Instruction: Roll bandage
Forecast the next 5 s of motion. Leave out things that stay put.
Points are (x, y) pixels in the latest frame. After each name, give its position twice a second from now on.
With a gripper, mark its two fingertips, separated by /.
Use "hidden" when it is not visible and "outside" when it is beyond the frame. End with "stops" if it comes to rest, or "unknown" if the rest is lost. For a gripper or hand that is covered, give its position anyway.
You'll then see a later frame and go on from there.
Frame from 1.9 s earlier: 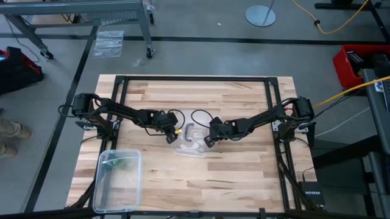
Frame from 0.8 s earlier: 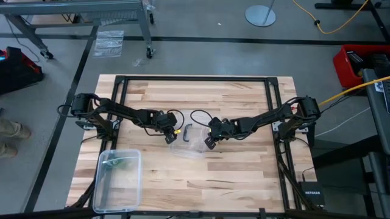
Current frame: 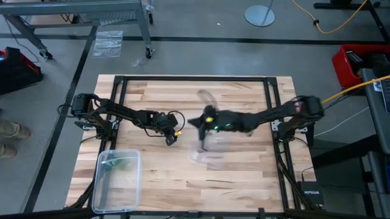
clear lid with black handle: (208, 145) (219, 148) (220, 148) (220, 148) (219, 147) (216, 144) (213, 139) (211, 136) (211, 136) (211, 135) (209, 132)
robot's left gripper: (175, 133)/(176, 133) (177, 134)/(177, 134) (184, 136)/(184, 136) (187, 138)/(187, 138) (188, 145)/(188, 145) (190, 145)/(190, 145) (190, 138)/(190, 138) (187, 131)/(187, 131) (190, 137)/(190, 137) stops
robot's right gripper: (188, 124)/(189, 124) (209, 126)/(209, 126) (235, 139)/(236, 139) (245, 156)/(245, 156) (236, 164)/(236, 164) (228, 155)/(228, 155) (224, 152)/(224, 152) (225, 152)/(225, 152) (222, 151)/(222, 151) (219, 147)/(219, 147) (218, 142)/(218, 142)

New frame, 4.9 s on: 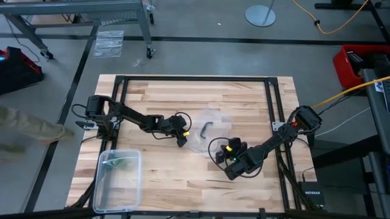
clear lid with black handle: (210, 133) (207, 131) (206, 130) (205, 130) (200, 130) (193, 131) (193, 133) (194, 135) (195, 137) stops
robot's left gripper: (188, 138)/(188, 138) (188, 137)/(188, 137) (187, 137)/(187, 137) (188, 138)/(188, 138) (187, 143)/(187, 143) (186, 150)/(186, 150) (187, 149)/(187, 149) stops
robot's right gripper: (218, 143)/(218, 143) (217, 140)/(217, 140) (216, 137)/(216, 137) (212, 138)/(212, 138) (211, 136)/(212, 136) (205, 133)/(205, 133) (199, 140)/(199, 140) (196, 143)/(196, 143) (195, 141)/(195, 141) (191, 148)/(191, 147) (191, 151)/(192, 150)

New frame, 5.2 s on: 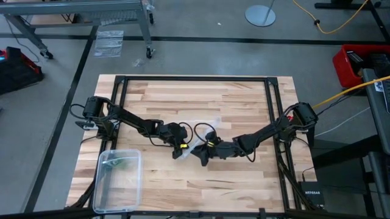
clear lid with black handle: (197, 139) (202, 139) (200, 139) (198, 138) (194, 137) (190, 137) (187, 139) (185, 140) (184, 142) (182, 146) (182, 145)
robot's right gripper: (190, 151)/(193, 148) (194, 152)/(198, 150) (197, 145)/(203, 143) (197, 139)/(203, 138) (195, 139)/(201, 138) (190, 141)/(195, 140) (189, 142)/(194, 141) (187, 142)/(193, 141) (187, 143)/(192, 142) (184, 143)/(189, 141) (183, 143)/(187, 140)

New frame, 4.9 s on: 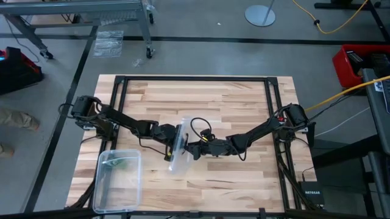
robot's right gripper: (183, 143)/(187, 140) (184, 142)/(189, 140) (185, 140)/(190, 139) (185, 144)/(190, 143) (182, 148)/(187, 148) stops

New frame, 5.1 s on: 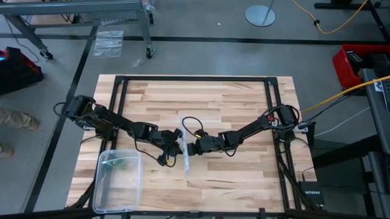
clear lid with black handle: (185, 147) (184, 143) (184, 137) (186, 133) (186, 118) (183, 116) (178, 119) (174, 121) (176, 121) (178, 123) (179, 124)
robot's left gripper: (184, 152)/(184, 152) (184, 151)/(184, 151) (182, 148)/(182, 148) (177, 138)/(177, 138) (171, 128)/(171, 128) (165, 114)/(165, 114) (142, 86)/(142, 86) (139, 89)/(139, 89) (138, 100)/(138, 100) (132, 128)/(132, 128) (133, 135)/(134, 138)
robot's right gripper: (184, 150)/(186, 150) (184, 148)/(185, 148) (184, 139)/(186, 138) (187, 133)/(188, 133) (187, 120)/(188, 120) (183, 101)/(184, 100) (179, 112)/(180, 110) (173, 116)/(173, 114) (175, 117)/(176, 115) (180, 120)/(180, 118) (180, 120)/(180, 118)

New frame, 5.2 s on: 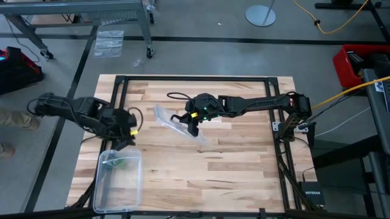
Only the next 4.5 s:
clear lid with black handle: (180, 125) (180, 128) (185, 126) (204, 113) (209, 112) (212, 113) (215, 114) stops
clear plastic bin: (118, 181) (118, 181) (122, 181) (145, 178) (181, 147) (200, 125) (199, 123) (193, 125) (185, 129) (177, 132)
green bandage roll: (118, 163) (118, 163) (122, 162) (144, 161) (175, 137) (190, 118) (186, 114) (181, 114) (173, 120) (166, 126)
robot's left gripper: (135, 138)/(135, 144) (129, 145)/(127, 152) (137, 149)/(135, 155) (160, 148)/(160, 149) (187, 116)/(186, 118) (187, 103)/(187, 105) (184, 102)/(184, 104) (186, 95)/(186, 96) (169, 102)/(169, 104) (168, 102)/(169, 105)
robot's right gripper: (180, 120)/(180, 118) (180, 124)/(180, 122) (182, 124)/(182, 122) (205, 109)/(206, 107) (211, 108)/(212, 106) (216, 108)/(217, 106) (218, 107)/(218, 105) (217, 108)/(218, 106) (217, 111)/(218, 109) (217, 112)/(218, 110)

